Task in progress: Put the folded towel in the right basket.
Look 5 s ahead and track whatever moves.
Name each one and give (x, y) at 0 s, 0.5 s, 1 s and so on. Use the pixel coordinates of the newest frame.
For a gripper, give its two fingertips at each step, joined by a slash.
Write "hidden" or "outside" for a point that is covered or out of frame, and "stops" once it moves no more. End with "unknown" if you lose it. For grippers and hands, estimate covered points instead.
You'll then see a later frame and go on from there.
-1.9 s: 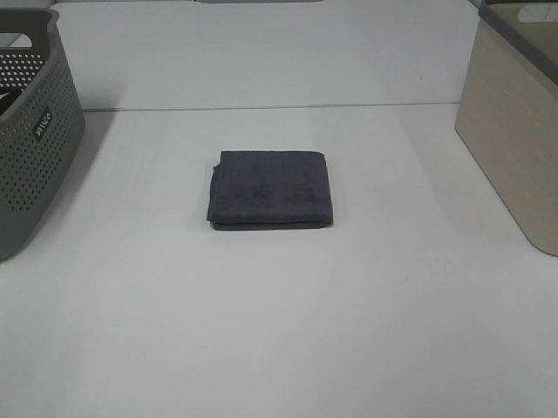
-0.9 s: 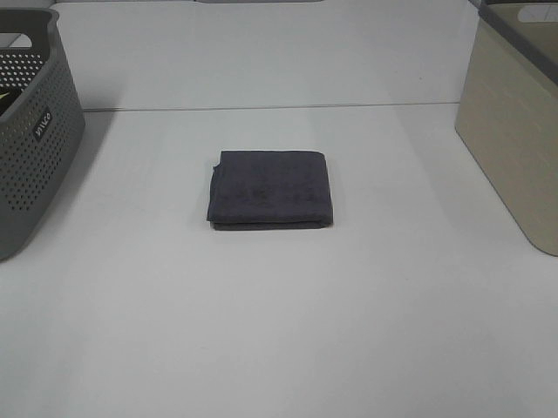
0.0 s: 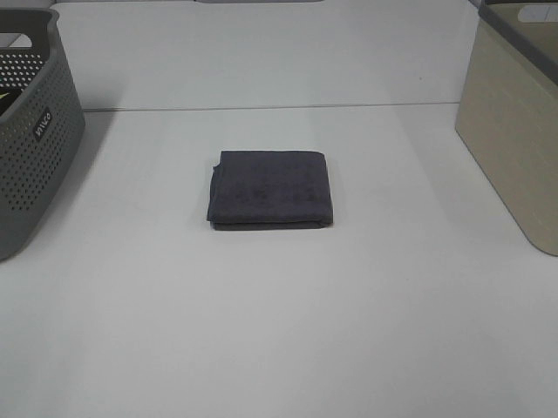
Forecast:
dark folded towel: (270, 189) (270, 189) (270, 189) (270, 189) (270, 189) (270, 189) (270, 189) (270, 189) (270, 189) (258, 189) (279, 143)
black robot gripper: outside outside outside outside outside outside (400, 45)/(454, 55) (336, 113)/(381, 129) (311, 176)/(350, 194) (297, 184)/(318, 191) (311, 123)/(326, 127)

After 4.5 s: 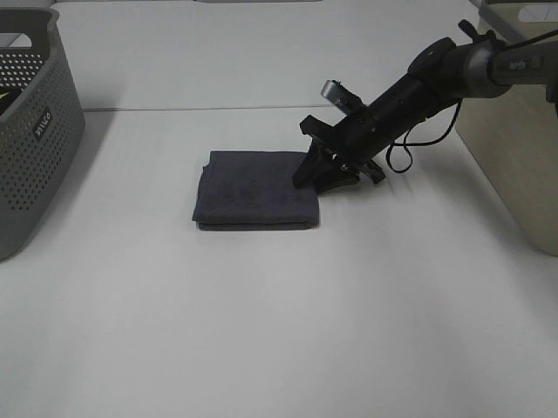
dark folded towel: (257, 189) (281, 140) (305, 90) (362, 39) (520, 13) hidden hidden hidden hidden hidden hidden
black robot gripper: (296, 185)/(316, 191) (312, 118)/(327, 122) (328, 51)/(339, 54) outside outside outside outside outside outside outside outside

